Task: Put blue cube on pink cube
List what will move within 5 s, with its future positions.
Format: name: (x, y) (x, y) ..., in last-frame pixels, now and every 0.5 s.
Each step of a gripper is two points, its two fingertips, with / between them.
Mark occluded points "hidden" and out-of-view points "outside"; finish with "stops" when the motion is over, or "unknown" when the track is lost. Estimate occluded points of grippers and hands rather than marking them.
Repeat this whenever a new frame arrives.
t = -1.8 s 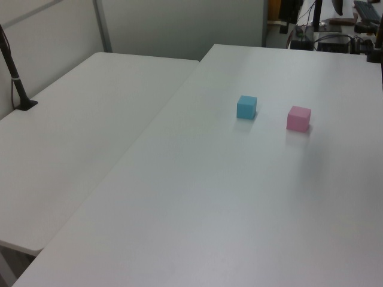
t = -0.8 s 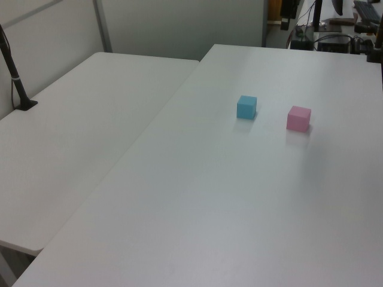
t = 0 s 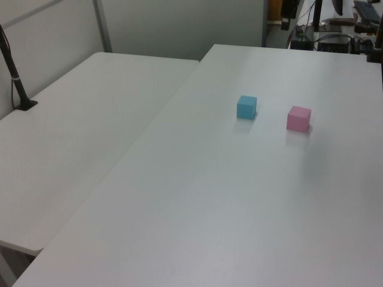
gripper: (292, 19)/(285, 30) (292, 19)/(285, 30) (292, 19)/(286, 30) (294, 20)/(288, 31) (295, 19)/(288, 31) (295, 19)/(289, 31) (297, 20)/(290, 32) (297, 20)/(290, 32) (289, 27)/(283, 39) (278, 44)/(271, 56) (274, 52)/(267, 64)

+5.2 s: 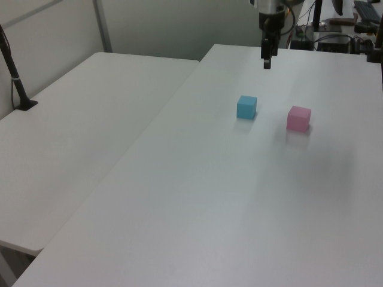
blue cube: (247, 107) (247, 107) (247, 107) (247, 107) (247, 107) (247, 107) (244, 105) (256, 77) (281, 55) (295, 63) (296, 89)
gripper: (274, 57)/(267, 69) (265, 72)/(258, 84) (258, 85)/(251, 98) (256, 94)/(249, 106) (255, 96)/(248, 109) (255, 99)/(248, 112) (252, 104)/(246, 113) (262, 73)/(256, 81) (290, 50)/(283, 58) (302, 61)/(296, 68) (302, 87)/(297, 95)

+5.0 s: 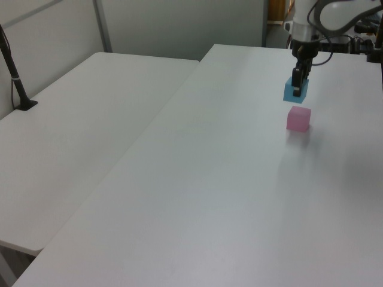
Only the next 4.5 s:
blue cube: (296, 90) (298, 98) (299, 101) (300, 103) stops
gripper: (302, 87)/(297, 96) (304, 95)/(299, 104) (305, 97)/(300, 107) (306, 98)/(302, 108) (307, 98)/(302, 108) (309, 91)/(303, 105) (304, 29)/(293, 40) (298, 12)/(290, 23) (290, 23)/(282, 33) (295, 25)/(287, 34)

